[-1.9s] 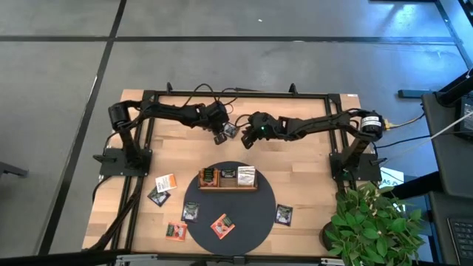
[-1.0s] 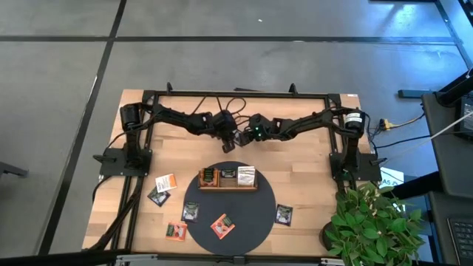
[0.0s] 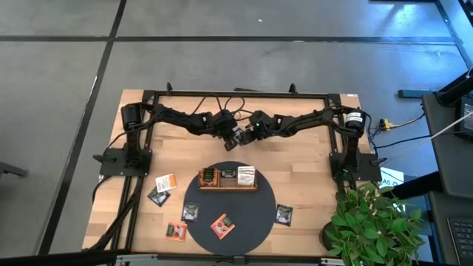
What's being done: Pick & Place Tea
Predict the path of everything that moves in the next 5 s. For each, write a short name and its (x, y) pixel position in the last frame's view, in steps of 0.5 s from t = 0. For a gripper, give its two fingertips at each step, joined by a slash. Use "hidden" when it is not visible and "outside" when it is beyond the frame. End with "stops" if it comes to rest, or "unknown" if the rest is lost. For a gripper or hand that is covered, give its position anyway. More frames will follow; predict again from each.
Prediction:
black tea packet: (239, 135) (242, 134) (248, 131) (247, 141) (249, 155) (249, 155) (248, 155) (244, 154) (233, 153) (218, 151) (214, 151)
robot's left gripper: (235, 133)/(236, 134) (237, 133)/(238, 135) (234, 126)/(235, 128) (236, 138)/(235, 140) (232, 156)/(232, 158) (243, 151)/(242, 156) (244, 150)/(244, 156) (244, 153)/(244, 154) (225, 146)/(225, 147) (208, 150)/(208, 151) (207, 150)/(207, 151)
robot's right gripper: (245, 142)/(249, 140) (247, 141)/(248, 140) (252, 129)/(252, 129) (252, 130)/(252, 130) (254, 155)/(255, 155) (255, 156)/(255, 155) (252, 155)/(252, 154) (251, 156)/(252, 153) (252, 157)/(255, 146) (227, 158)/(230, 146) (216, 155)/(218, 145)

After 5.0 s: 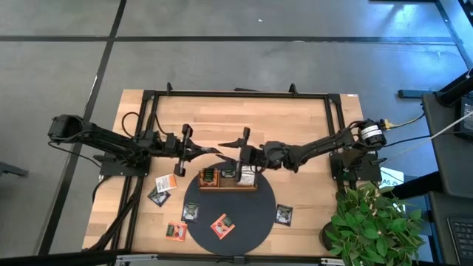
black tea packet: (214, 151) (212, 149) (219, 158) (225, 168) (228, 174) stops
robot's left gripper: (207, 150)/(207, 151) (208, 146)/(208, 149) (210, 154)/(210, 159) (209, 155)/(208, 160) (208, 155)/(208, 160) (208, 156)/(207, 161) (192, 161)/(193, 165) (172, 173)/(176, 176) (165, 182)/(169, 184) (169, 171)/(172, 175) (194, 150)/(194, 155)
robot's right gripper: (216, 155)/(218, 145) (217, 150)/(217, 150) (230, 165)/(230, 165) (235, 176)/(235, 176) (235, 173)/(235, 172) (235, 174)/(235, 170) (235, 171)/(235, 167) (239, 167)/(239, 163) (239, 167)/(239, 163) (239, 163)/(240, 158) (241, 151)/(242, 147)

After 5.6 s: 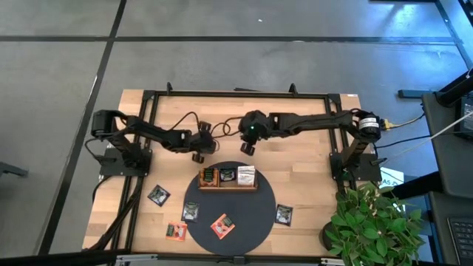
white and orange tea packet: hidden (205, 136) (202, 137) (207, 137) (211, 137) (214, 139) (216, 141) (219, 142) (220, 141) (221, 142) (226, 140)
robot's left gripper: (212, 139)/(211, 143) (206, 136)/(206, 141) (200, 134)/(202, 138) (203, 137)/(204, 141) (210, 134)/(211, 139) (216, 141)/(216, 145) (212, 137)/(212, 141) (215, 142)/(216, 146) stops
robot's right gripper: (241, 138)/(242, 134) (242, 137)/(243, 133) (241, 137)/(242, 133) (240, 138)/(242, 134) (234, 138)/(237, 135) (225, 141)/(230, 137) (222, 142)/(228, 137) (222, 143)/(229, 139) (220, 143)/(224, 141) stops

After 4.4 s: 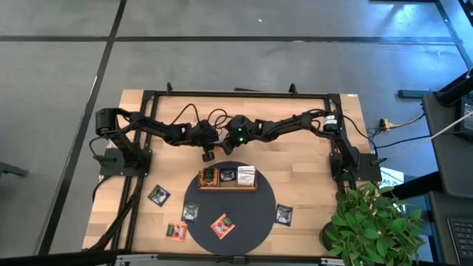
white and orange tea packet: (220, 143) (225, 141) (229, 139) (237, 171) (244, 175) stops
robot's left gripper: (216, 142)/(216, 146) (216, 143)/(216, 147) (209, 135)/(210, 140) stops
robot's right gripper: (218, 146)/(221, 144) (221, 144)/(222, 143) (229, 138)/(229, 138) (239, 175)/(239, 174) (247, 180)/(247, 179) (247, 181)/(247, 178) (247, 183)/(248, 173) (251, 176)/(252, 167) (249, 184)/(250, 174) (248, 185)/(248, 175) (251, 194)/(250, 185)

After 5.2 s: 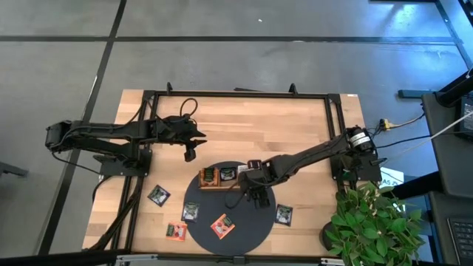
robot's left gripper: (206, 136)/(207, 141) (206, 136)/(207, 141) (206, 136)/(207, 141) (206, 136)/(207, 141) (206, 136)/(207, 141) (207, 146)/(207, 151) (213, 157)/(212, 162) (212, 158)/(211, 163) (218, 158)/(218, 163) (224, 160)/(223, 165) (224, 160)/(223, 165)
robot's right gripper: (251, 195)/(250, 185) (250, 190)/(250, 180) (252, 185)/(251, 184) (250, 178)/(250, 177) (252, 178)/(252, 173) (264, 179)/(266, 171) (277, 204)/(277, 201) (284, 192)/(285, 191) (282, 196)/(285, 189) (283, 195)/(287, 182) (289, 193)/(293, 181)

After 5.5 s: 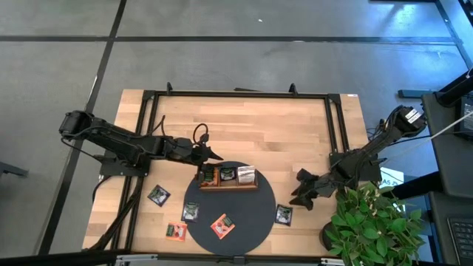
black tea packet: (284, 215) (284, 215) (284, 215) (284, 216) (283, 216) (283, 216) (284, 215) (285, 215) (284, 214) (278, 208) (271, 199)
robot's left gripper: (223, 160)/(223, 165) (223, 160)/(223, 165) (223, 160)/(223, 165) (224, 161)/(223, 166) (248, 191)/(245, 196) (268, 218)/(265, 223) (284, 219)/(281, 224) (284, 209)/(283, 214) (284, 209)/(282, 213) (277, 182)/(274, 187) (229, 153)/(228, 158)
robot's right gripper: (290, 204)/(292, 196) (290, 210)/(294, 204) (288, 215)/(293, 208) (290, 213)/(293, 209) (290, 212)/(292, 209) (289, 211)/(291, 208) (289, 211)/(291, 207) (289, 211)/(291, 207) (290, 209)/(291, 208) (282, 205)/(282, 205) (275, 194)/(275, 194)

